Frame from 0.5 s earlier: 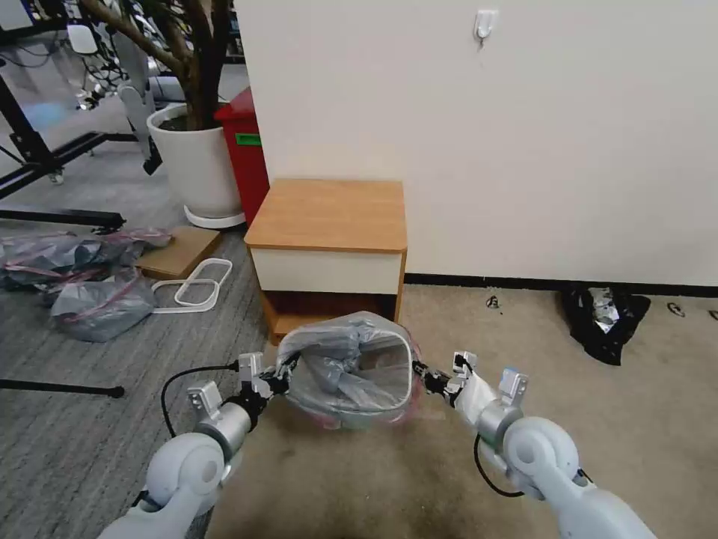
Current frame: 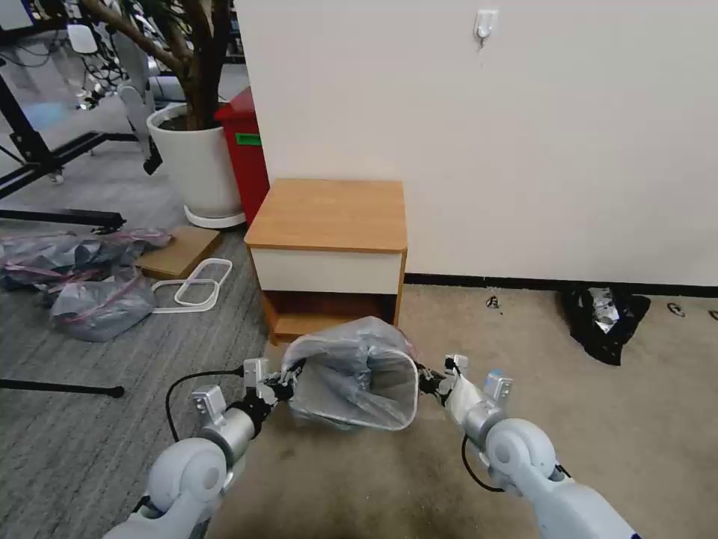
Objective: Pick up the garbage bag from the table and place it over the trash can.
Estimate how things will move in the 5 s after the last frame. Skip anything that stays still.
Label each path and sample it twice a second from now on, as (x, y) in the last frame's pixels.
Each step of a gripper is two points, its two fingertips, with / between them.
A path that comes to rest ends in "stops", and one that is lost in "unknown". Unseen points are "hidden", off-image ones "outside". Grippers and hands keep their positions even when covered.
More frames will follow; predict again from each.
gray garbage bag: (351, 373) (349, 370) (348, 367) (346, 364) (343, 362) (357, 372) (374, 383) (383, 391) (392, 393) (398, 394) (400, 396)
light green trash can: (352, 383) (350, 380) (347, 378) (346, 376) (346, 374) (357, 382) (374, 392) (383, 400) (392, 401) (398, 402) (400, 404)
robot's left gripper: (304, 361)/(305, 361) (308, 366)/(310, 366) (301, 362)/(302, 362) (295, 357)/(296, 357) (295, 349)/(296, 349) (307, 352)/(308, 352) (326, 361)/(327, 361) (332, 364)/(333, 364) (339, 367)/(340, 367) (346, 368)/(347, 368) (348, 370)/(348, 370)
robot's right gripper: (408, 363)/(408, 363) (407, 366)/(407, 366) (433, 368)/(417, 368) (483, 351)/(443, 358) (425, 315)/(401, 340) (391, 365)/(390, 368) (379, 387)/(379, 387) (381, 389)/(381, 389) (379, 387)/(379, 387) (385, 388)/(385, 388) (390, 389)/(390, 389)

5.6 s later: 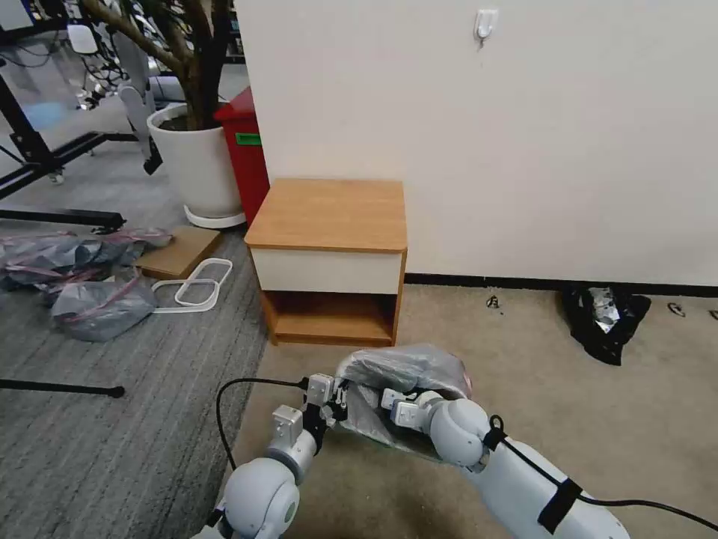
gray garbage bag: (404, 400) (406, 402) (401, 395) (395, 384) (389, 388) (386, 400) (384, 404) stops
light green trash can: (403, 407) (405, 409) (401, 403) (394, 394) (388, 398) (385, 410) (385, 414) (385, 418) stops
robot's left gripper: (349, 374)/(350, 374) (351, 376)/(352, 377) (348, 373)/(349, 374) (341, 366)/(342, 366) (334, 373)/(335, 373) (323, 409)/(324, 409) (320, 413)/(321, 412) (313, 413)/(327, 410) (302, 401)/(338, 394) (277, 366)/(321, 369) (182, 339)/(241, 338)
robot's right gripper: (395, 392)/(395, 392) (397, 393)/(397, 393) (395, 391)/(395, 391) (392, 387)/(392, 387) (425, 348)/(425, 348) (491, 279)/(469, 293) (510, 283)/(459, 312) (511, 289)/(458, 317) (515, 293)/(461, 316) (537, 287)/(479, 303) (532, 319)/(478, 329)

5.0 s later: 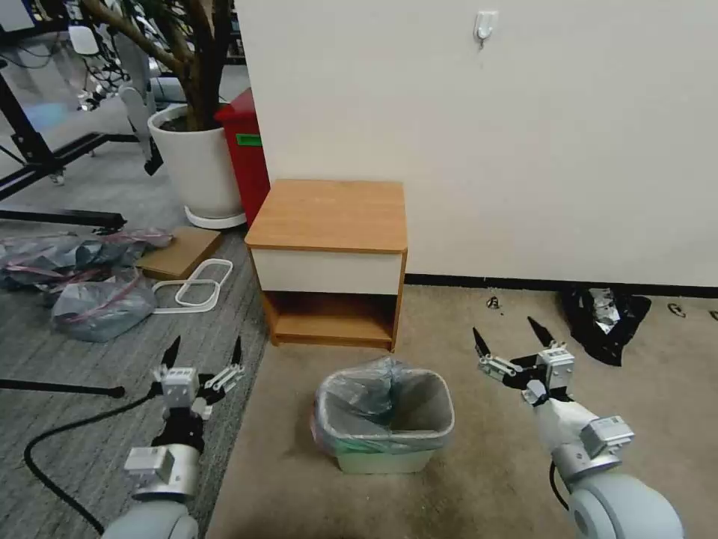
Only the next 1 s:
robot's left gripper: (182, 339)/(241, 338) (190, 359)/(245, 356) (198, 363)/(251, 360)
robot's right gripper: (532, 319)/(478, 329) (521, 336)/(471, 346) (532, 342)/(482, 348)

